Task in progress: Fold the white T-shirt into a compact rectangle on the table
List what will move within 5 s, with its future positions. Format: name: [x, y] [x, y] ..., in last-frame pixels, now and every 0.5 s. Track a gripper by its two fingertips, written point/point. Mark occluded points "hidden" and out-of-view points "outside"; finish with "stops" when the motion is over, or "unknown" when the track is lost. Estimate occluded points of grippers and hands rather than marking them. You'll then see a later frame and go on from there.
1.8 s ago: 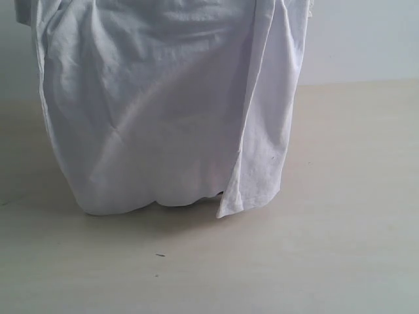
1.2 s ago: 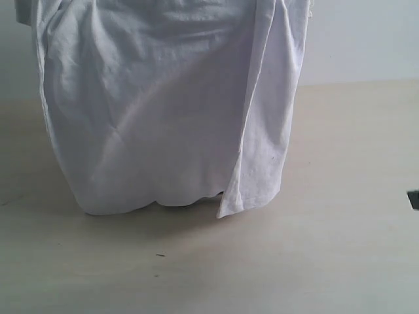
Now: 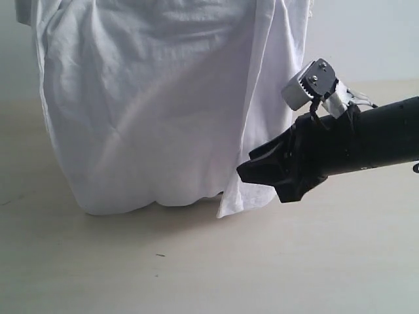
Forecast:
white T-shirt with red lettering: [169, 97] [169, 97] [169, 97] [168, 96] [167, 96] [154, 90] [128, 91] [202, 62] [306, 28] [258, 26] [167, 50]
robot's right gripper: [237, 177]/[249, 161] [232, 141]/[236, 140] [216, 153]/[219, 150] [240, 125]/[275, 121] [238, 124]/[241, 125] [213, 92]/[214, 91] outside stops

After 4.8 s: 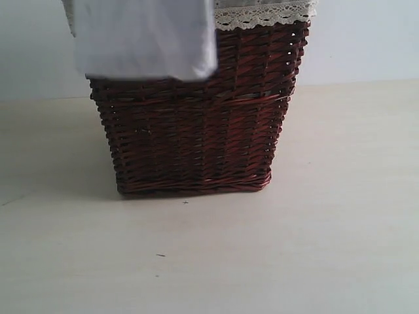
white T-shirt with red lettering: [145, 26] [200, 86] [254, 145] [298, 192] [295, 192] [290, 225] [279, 223] [270, 222] stops
dark red wicker basket: [189, 90] [189, 90] [189, 90] [191, 89] [200, 85] stops
robot's right gripper: outside outside outside [257, 1]/[257, 1] outside [140, 122]/[142, 119] [128, 119]/[147, 86] [316, 234]/[309, 199] [326, 248]/[320, 216] [322, 241]/[322, 241] [328, 255]/[325, 243]

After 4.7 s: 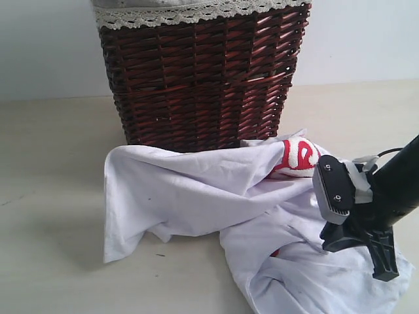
white T-shirt with red lettering: [270, 222] [268, 222] [267, 222] [267, 222] [267, 223] [266, 232] [265, 240] [265, 242] [271, 243] [293, 245] [300, 245]
robot's right gripper: [324, 246]/[323, 240] [327, 253]/[326, 251] [327, 262]/[326, 259] [323, 264]/[321, 253] [308, 230]/[308, 229] [143, 187]/[143, 184] [129, 204]/[139, 157] [349, 239]/[349, 239] [386, 275]/[386, 274] outside [390, 195]/[393, 188]

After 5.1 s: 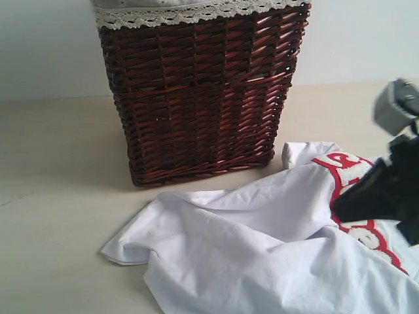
white T-shirt with red lettering: [300, 245] [300, 245] [277, 245] [269, 243] [270, 243] [276, 242] [282, 242] [282, 242] [274, 242] [270, 242] [270, 242]
robot's right gripper: [334, 215]/[334, 213] outside outside [169, 300]/[170, 299] [382, 236]/[383, 236] outside outside [230, 235]/[230, 235] [173, 313]/[173, 312] [141, 244]/[141, 243] [317, 153]/[323, 131]

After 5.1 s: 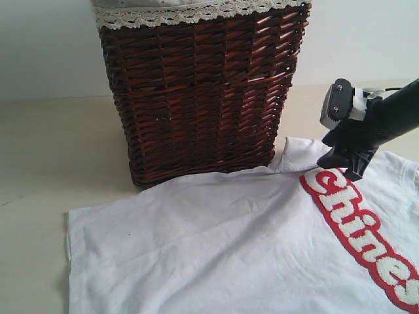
white T-shirt with red lettering: [270, 242] [270, 241] [275, 235] [270, 241] [265, 247] [261, 252] [261, 252] [261, 250] [278, 235] [278, 240] [278, 240]
robot's right gripper: [318, 164]/[323, 142] [326, 148]/[327, 147] [315, 99]/[316, 98] [311, 99]/[333, 87] [375, 227]/[375, 227] [367, 217]/[370, 193] [354, 176]/[367, 154] [335, 151]/[336, 149] [342, 90]/[343, 89] [345, 102]/[367, 89] [386, 119]/[407, 108]

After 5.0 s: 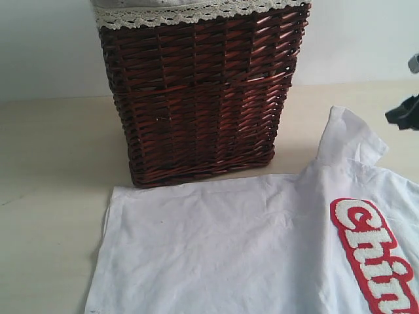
white T-shirt with red lettering: [278, 240] [278, 240] [280, 239] [287, 232] [298, 233] [293, 238] [293, 238] [300, 235] [302, 234] stops
robot's right gripper: [386, 119]/[407, 108] [372, 158]/[388, 145] [372, 146]/[373, 145] [399, 78]/[401, 77] [410, 71]/[418, 67] outside [418, 181]/[418, 181] outside outside outside outside

